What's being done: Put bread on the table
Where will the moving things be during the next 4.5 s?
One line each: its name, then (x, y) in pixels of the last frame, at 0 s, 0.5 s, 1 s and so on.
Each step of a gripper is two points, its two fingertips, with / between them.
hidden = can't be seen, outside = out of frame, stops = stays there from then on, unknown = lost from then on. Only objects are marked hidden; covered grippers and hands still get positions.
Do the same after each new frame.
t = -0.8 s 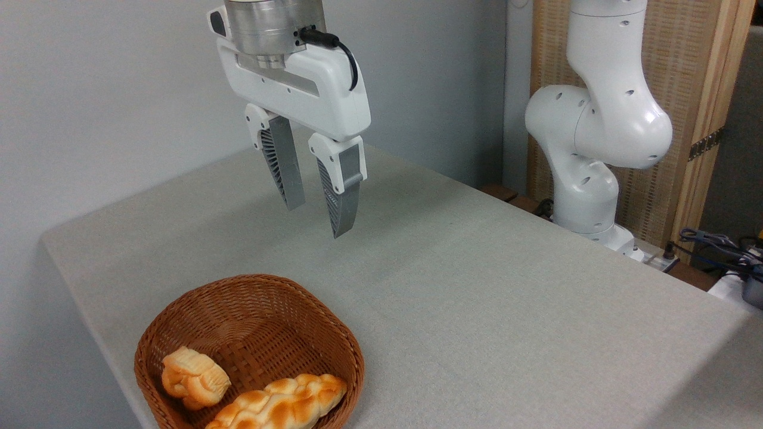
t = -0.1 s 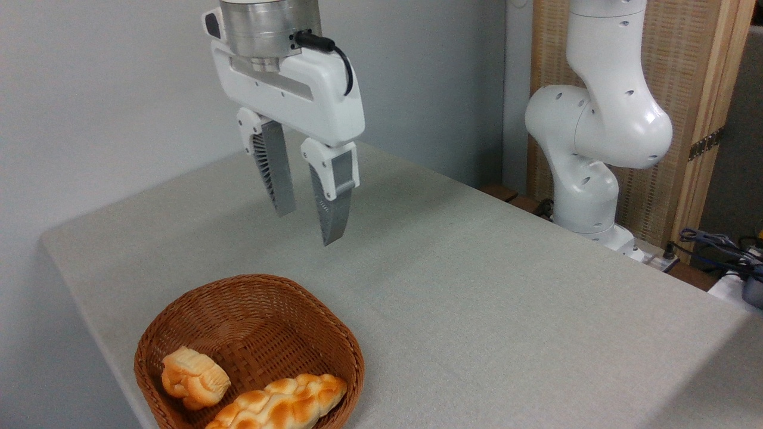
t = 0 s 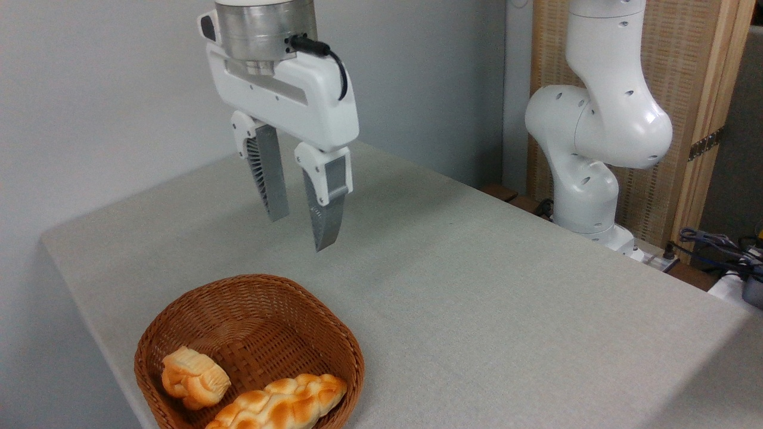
small round bread roll: (195, 378) (195, 378) (195, 378) (194, 377) (196, 371) (201, 363) (223, 332) (306, 265) (355, 247) (394, 265)
robot gripper: (278, 219)/(324, 248) (228, 275)/(254, 315) (206, 327)/(209, 371) (200, 353)/(194, 389) (201, 352)/(196, 379) (207, 341)/(204, 363) (230, 310)/(228, 328) (312, 245)/(307, 260) (357, 227)/(355, 242) (347, 211)/(359, 239)

